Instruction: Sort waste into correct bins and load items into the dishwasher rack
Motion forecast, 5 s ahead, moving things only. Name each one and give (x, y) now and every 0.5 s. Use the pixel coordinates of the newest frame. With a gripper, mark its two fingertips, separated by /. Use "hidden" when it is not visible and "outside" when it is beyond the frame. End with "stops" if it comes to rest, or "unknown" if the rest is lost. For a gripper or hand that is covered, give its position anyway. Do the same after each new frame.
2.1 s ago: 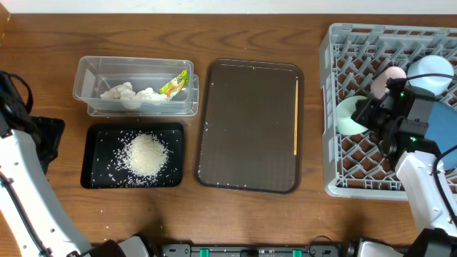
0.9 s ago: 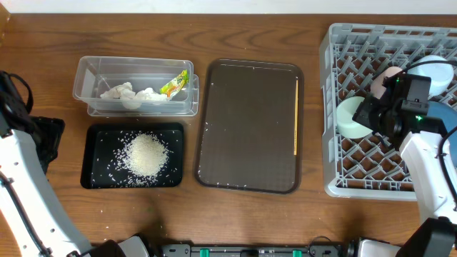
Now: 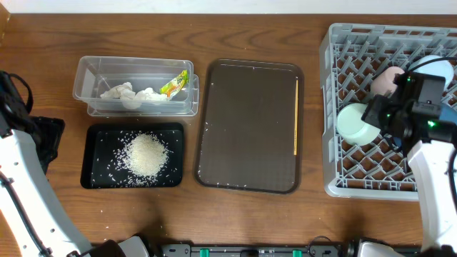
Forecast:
robot's right gripper: (372, 109)/(372, 109) (362, 114)/(362, 114) (380, 121)/(380, 121) (352, 94)/(375, 100) (281, 105)/(312, 101) (266, 106)/(293, 103) (271, 118)/(297, 117) (274, 110)/(299, 111) (273, 111)/(299, 111) (272, 114)/(297, 114) (288, 114)/(292, 115)

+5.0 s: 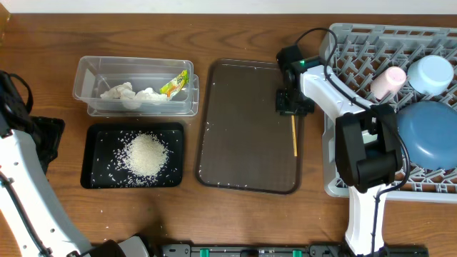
wooden chopstick: (293, 119) (301, 106) (341, 76) (347, 74) hidden hidden hidden hidden hidden hidden hidden
robot's right gripper: (287, 114)/(293, 115) (293, 96)/(293, 96) (344, 71)/(344, 71) (341, 70)/(352, 70) (333, 80)/(347, 82) (341, 100)/(353, 101) (324, 168)/(363, 160) (326, 180)/(366, 171) (310, 159)/(345, 143) (302, 162)/(336, 143) (329, 149)/(370, 142)

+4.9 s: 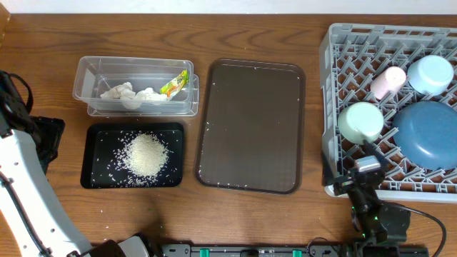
robot's left gripper: (39, 181)/(52, 141) (39, 181)/(52, 141) (39, 181)/(52, 141) (39, 181)/(52, 141) (47, 189)/(63, 149) (89, 185)/(105, 149) (125, 161)/(143, 140) (127, 154)/(151, 142) (125, 149)/(158, 144) stops
robot's right gripper: (324, 152)/(363, 142) (337, 148)/(378, 144) stops

